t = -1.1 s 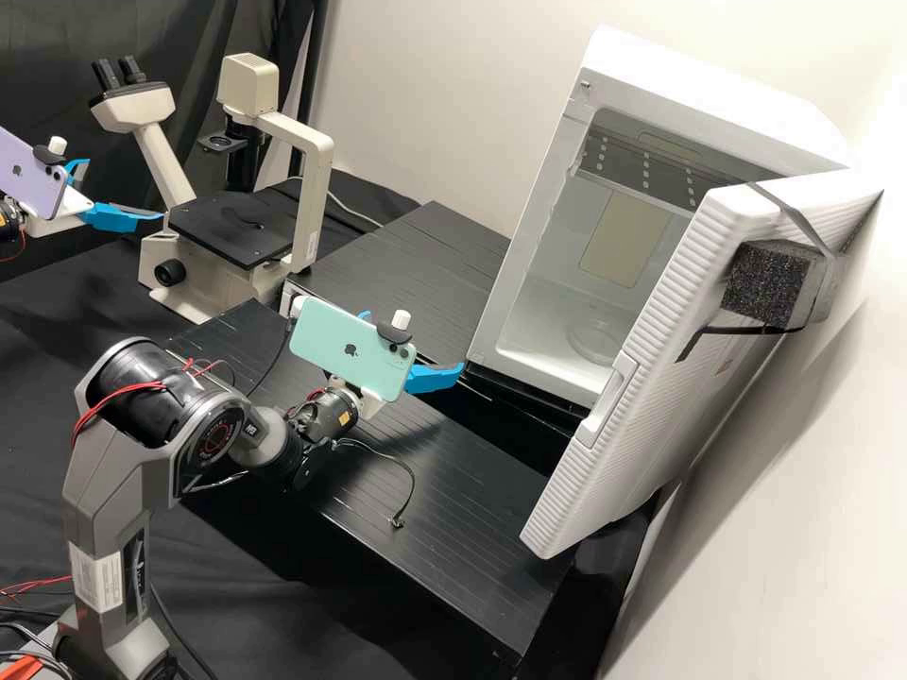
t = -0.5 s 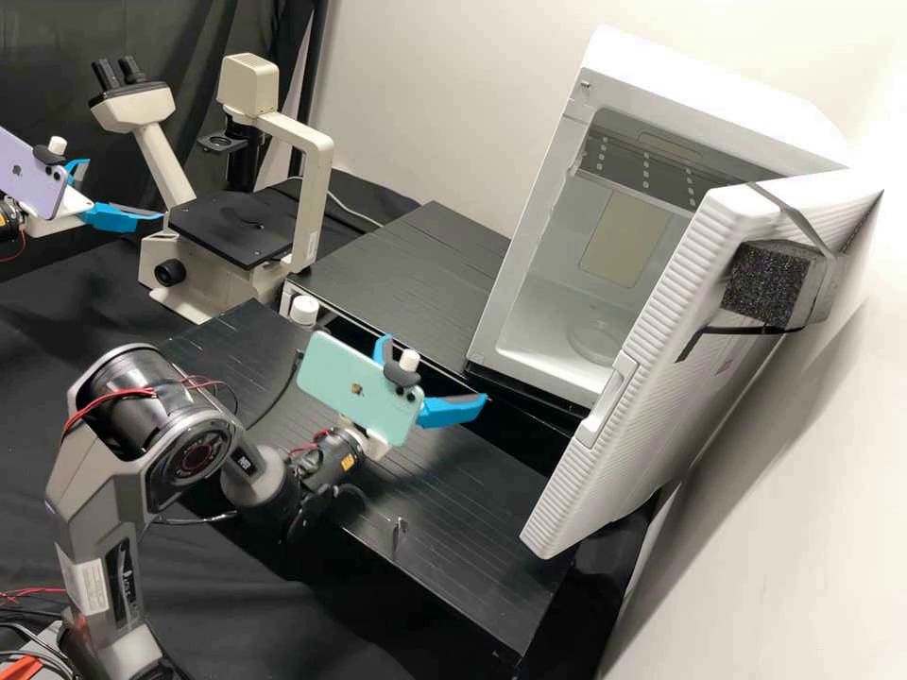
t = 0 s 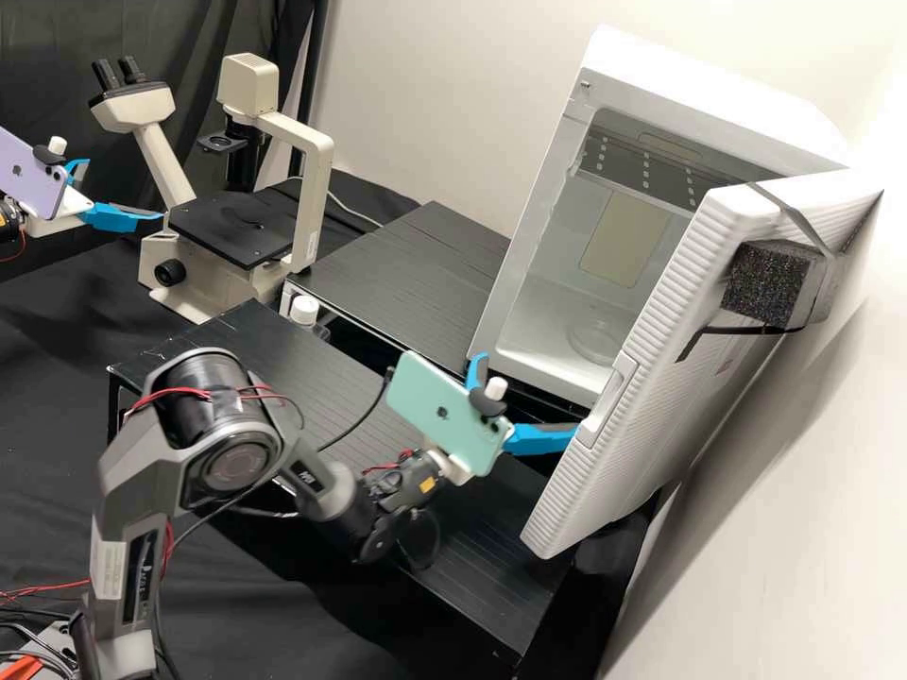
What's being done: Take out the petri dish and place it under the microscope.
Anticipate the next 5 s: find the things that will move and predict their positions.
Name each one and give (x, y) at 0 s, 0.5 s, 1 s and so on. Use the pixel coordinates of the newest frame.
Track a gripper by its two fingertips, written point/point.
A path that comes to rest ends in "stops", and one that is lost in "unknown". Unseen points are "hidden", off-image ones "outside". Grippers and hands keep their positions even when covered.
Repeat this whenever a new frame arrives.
robot's right gripper: (582, 432)/(487, 359) (643, 408)/(546, 338) (674, 370)/(566, 314) (653, 383)/(555, 331) (652, 378)/(556, 327) (637, 371)/(546, 320) (633, 375)/(545, 320) (610, 363)/(564, 335) stops

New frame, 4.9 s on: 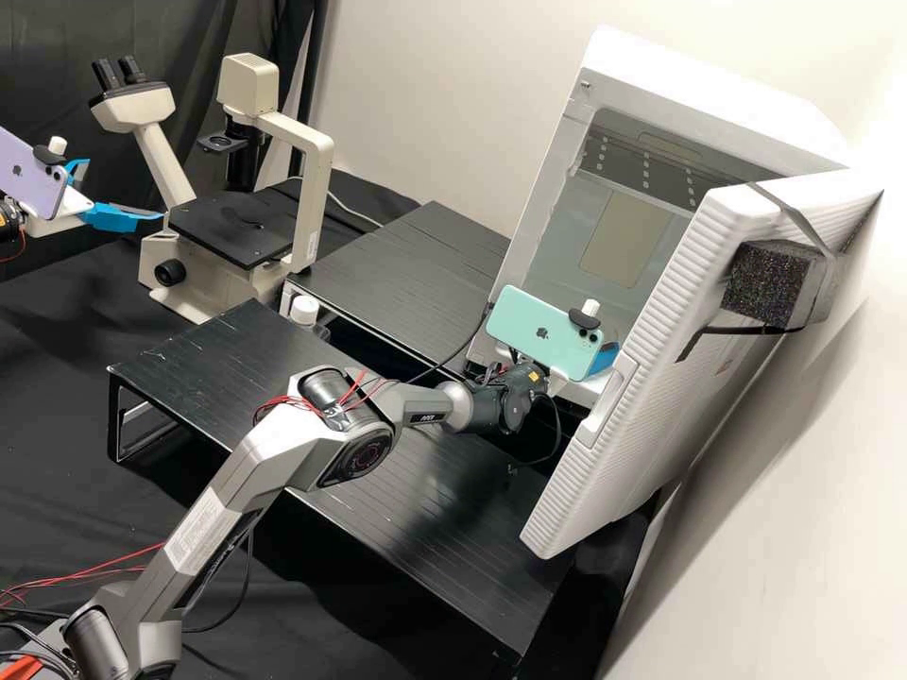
clear petri dish: (590, 330) (582, 344) (547, 371) (453, 325) (360, 280) (266, 234) (235, 232) (251, 230) (240, 218) stops
robot's right gripper: (606, 360)/(561, 332) (605, 370)/(557, 340) (575, 391)/(526, 354) (515, 396)/(464, 356) (369, 283)/(305, 263) (300, 241)/(237, 228) (266, 232)/(207, 224) (285, 235)/(232, 224) (268, 229)/(215, 218) stops

